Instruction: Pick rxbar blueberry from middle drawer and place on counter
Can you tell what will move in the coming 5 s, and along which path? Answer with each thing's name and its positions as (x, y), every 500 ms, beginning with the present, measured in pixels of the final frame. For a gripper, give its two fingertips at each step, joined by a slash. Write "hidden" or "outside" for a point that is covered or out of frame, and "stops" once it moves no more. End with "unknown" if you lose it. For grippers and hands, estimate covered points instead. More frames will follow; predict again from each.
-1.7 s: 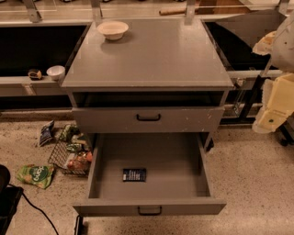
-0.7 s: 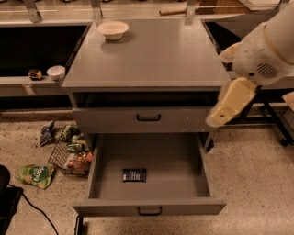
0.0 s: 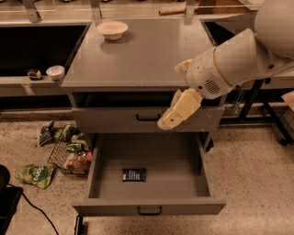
robot gripper: (175, 68)/(160, 126) (166, 88)/(153, 147) (157, 107)/(145, 169) (150, 128)/(140, 189) (152, 137)/(142, 196) (156, 144)/(148, 202) (156, 154)/(151, 208) (155, 160)/(151, 211) (153, 159)/(150, 206) (152, 157)/(147, 199) (151, 153)/(145, 191)

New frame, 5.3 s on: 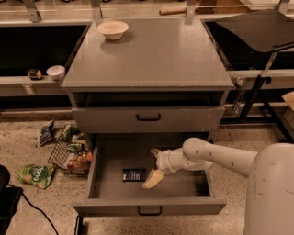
dark blue rxbar: (135, 175) (135, 175) (135, 175) (135, 175) (135, 175) (135, 175) (135, 175) (135, 176) (138, 174) (145, 167) (148, 162)
robot gripper: (151, 151)/(144, 186) (144, 151)/(138, 189) (136, 152)/(133, 191) (133, 156)/(132, 194) (136, 158)/(136, 195) (134, 164)/(134, 190) (133, 168)/(133, 185) (134, 169)/(134, 182) (137, 167)/(137, 180) (143, 160)/(143, 174) (147, 156)/(146, 169)

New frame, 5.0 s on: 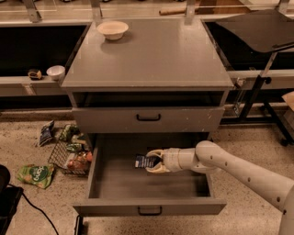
dark blue rxbar: (148, 162) (153, 152) (158, 143) (163, 136) (166, 131) (172, 109) (176, 91) (180, 79) (186, 70) (188, 61) (184, 54)
robot gripper: (147, 156)/(146, 169) (150, 146)/(150, 160) (156, 136)/(156, 152) (160, 129)/(160, 145) (163, 123)/(163, 140) (170, 101)/(170, 119) (173, 83)/(174, 101) (178, 71)/(179, 90) (184, 62)/(185, 81) (187, 53)/(188, 73) (183, 45)/(183, 65)

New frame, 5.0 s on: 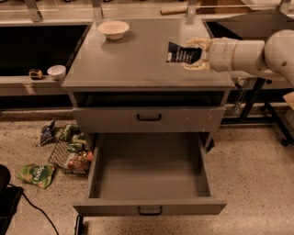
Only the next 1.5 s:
dark blue rxbar: (184, 54) (177, 43) (173, 39) (173, 40)
robot gripper: (183, 45)/(183, 65) (176, 35)/(174, 53) (172, 32)/(169, 48) (173, 33)/(169, 47)

